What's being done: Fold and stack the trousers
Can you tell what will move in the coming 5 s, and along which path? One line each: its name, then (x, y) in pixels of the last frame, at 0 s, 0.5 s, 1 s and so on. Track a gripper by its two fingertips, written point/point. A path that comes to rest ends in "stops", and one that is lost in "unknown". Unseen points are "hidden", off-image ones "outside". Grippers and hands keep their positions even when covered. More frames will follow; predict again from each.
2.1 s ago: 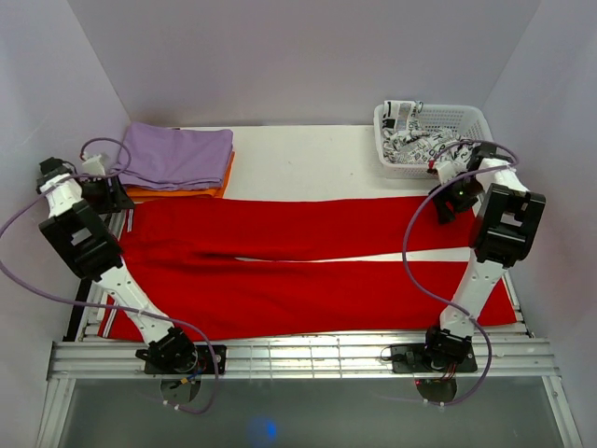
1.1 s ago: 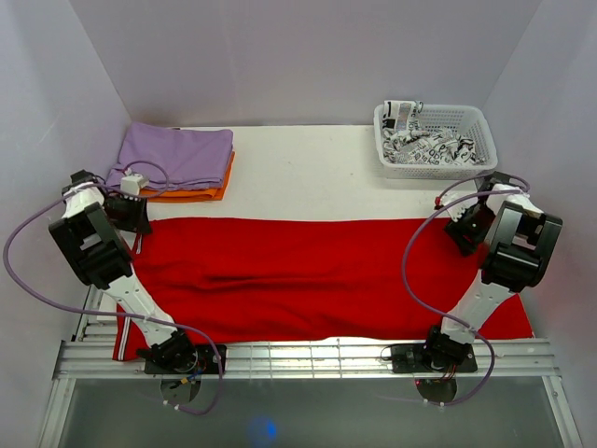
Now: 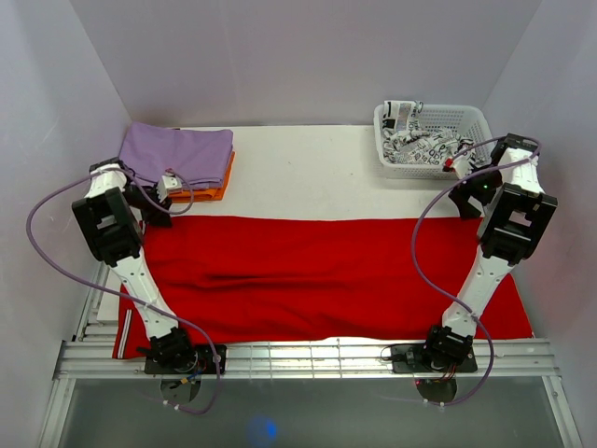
red trousers: (308, 281) (307, 279) (305, 277) (306, 278) (306, 279) (306, 278) (304, 276) (303, 258) (300, 278) (300, 295) (301, 281)
robot's left gripper: (170, 221)/(172, 226) (159, 223)/(160, 227) (155, 223)/(155, 227) (155, 223)/(155, 227) (155, 223)/(155, 227) (155, 223)/(155, 227) (153, 214)/(155, 217) (154, 189)/(156, 191) (129, 209)/(132, 212) (150, 308)/(152, 310) (152, 304)/(154, 304)
robot's right gripper: (462, 219)/(473, 199) (459, 224)/(461, 202) (450, 214)/(450, 191) (448, 239)/(447, 228) (455, 218)/(456, 195) (440, 233)/(440, 214) (447, 212)/(447, 212) (466, 182)/(466, 182) (497, 231)/(497, 231) (484, 323)/(484, 323) (478, 322)/(478, 322)

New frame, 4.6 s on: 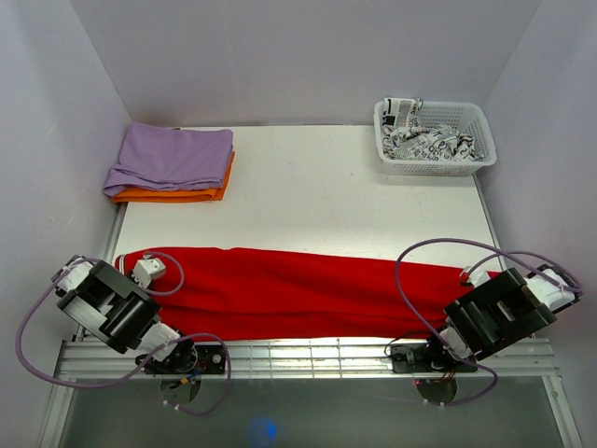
red trousers: (300, 297) (302, 279) (296, 255) (293, 244) (293, 246) (289, 254) (279, 252) (278, 252) (283, 255) (298, 267) (305, 273)
robot's left gripper: (150, 307)/(152, 310) (152, 303)/(154, 303) (151, 259)/(153, 259) (140, 210)/(142, 211) (126, 223)/(128, 224) (142, 277)/(144, 278) (90, 238)/(113, 253) (113, 232)/(130, 239) (153, 261)/(165, 264) (170, 261)/(184, 270) (155, 258)/(170, 258)
robot's right gripper: (482, 326)/(482, 326) (478, 318)/(478, 318) (466, 262)/(466, 262) (473, 219)/(473, 219) (475, 250)/(475, 250) (469, 285)/(469, 285) (505, 262)/(518, 234) (450, 261)/(459, 248) (445, 275)/(452, 267) (455, 250)/(465, 235) (304, 195)/(312, 182)

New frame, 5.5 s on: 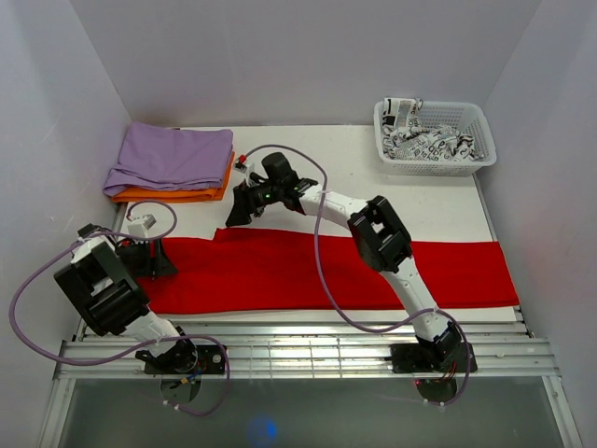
red trousers: (305, 273) (305, 273) (305, 273) (303, 269) (303, 269) (302, 268) (299, 266) (282, 250) stops
robot's left gripper: (163, 271)/(177, 271) (164, 271)/(177, 271) (164, 271)/(178, 271) (164, 270)/(176, 270) (148, 253)/(169, 254) (172, 251)/(187, 253) (168, 257)/(179, 252) (143, 224)/(161, 223) (170, 230)/(190, 234) (168, 229)/(190, 234) (164, 228)/(187, 232)
robot's right gripper: (226, 223)/(234, 215) (210, 232)/(219, 222) (216, 227)/(216, 227) (230, 208)/(230, 208) (250, 184)/(264, 166) (349, 243)/(355, 236) (367, 264)/(374, 258) (376, 237)/(388, 229) (470, 249)/(486, 251) (472, 269)/(482, 271) (476, 265)/(476, 265)

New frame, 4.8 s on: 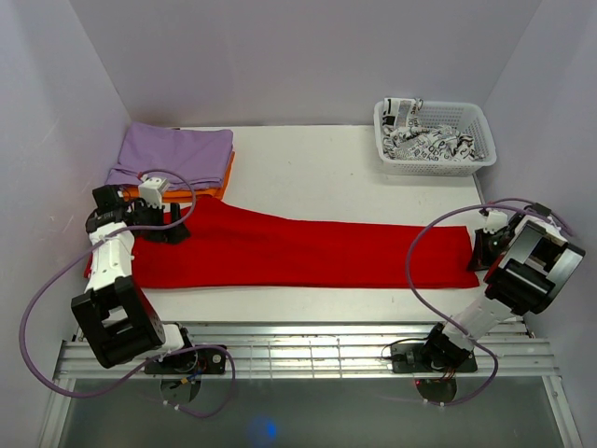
red trousers: (278, 250) (290, 252) (267, 250) (258, 249) (246, 250) stops
robot's left gripper: (167, 228)/(190, 233) (159, 228)/(184, 231) (161, 238)/(184, 238) (168, 256)/(190, 253) (169, 257)/(190, 255) (168, 257)/(190, 256) (168, 257)/(190, 256) (168, 257)/(191, 256) (184, 240)/(203, 243) (221, 252)/(234, 251) (241, 251)/(251, 250)
robot's right gripper: (469, 269)/(469, 269) (497, 261)/(497, 261) (437, 219)/(437, 219) (343, 215)/(343, 215) (289, 228)/(289, 228) (274, 242)/(274, 242) (264, 250)/(264, 250) (255, 263)/(260, 261) (295, 210)/(303, 206) (361, 249)/(376, 248) (357, 254)/(370, 255)

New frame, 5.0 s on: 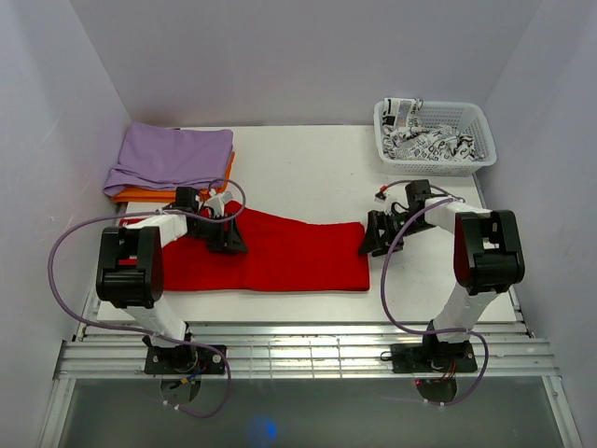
red trousers: (242, 252) (246, 250) (249, 249) (250, 249) (286, 244) (317, 240) (305, 238) (293, 239) (285, 239) (281, 240) (279, 240)
robot's left gripper: (238, 252)/(248, 250) (253, 246)/(253, 246) (261, 240)/(261, 240) (254, 239)/(265, 240) (182, 218)/(204, 217) (172, 251)/(188, 247) (196, 252)/(200, 251) (207, 251)/(207, 251) (216, 249)/(216, 249) (221, 249)/(221, 249) (222, 249)/(222, 249)
robot's right gripper: (358, 253)/(371, 255) (358, 254)/(370, 256) (362, 255)/(371, 258) (366, 262)/(366, 262) (408, 253)/(408, 253) (433, 237)/(433, 237) (402, 215)/(402, 215) (334, 208)/(334, 208) (272, 219)/(272, 219) (248, 222)/(248, 222) (229, 237)/(229, 237)

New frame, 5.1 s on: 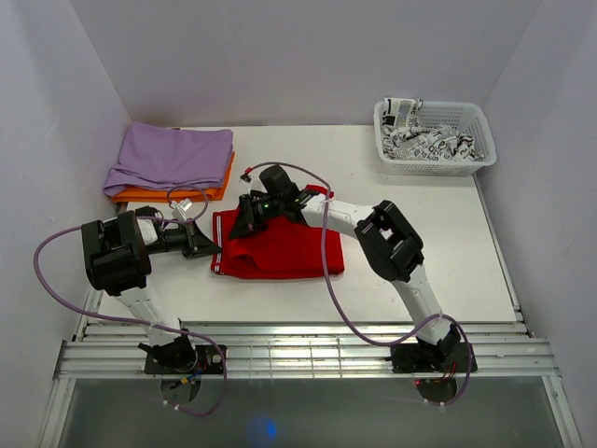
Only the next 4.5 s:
robot's left gripper: (222, 249)/(222, 249) (222, 249)/(222, 249) (222, 249)/(222, 249) (220, 249)/(222, 247) (184, 229)/(196, 224) (220, 218)/(228, 220) (223, 222)/(231, 214) (213, 210)/(220, 209) (226, 258)/(228, 255) (215, 216)/(223, 220)
robot's right gripper: (228, 238)/(228, 238) (224, 239)/(224, 239) (216, 243)/(216, 243) (209, 243)/(216, 245) (217, 214)/(228, 213) (301, 209)/(306, 203) (311, 235)/(318, 232) (317, 225)/(323, 218) (318, 279)/(323, 278) (333, 260)/(338, 256)

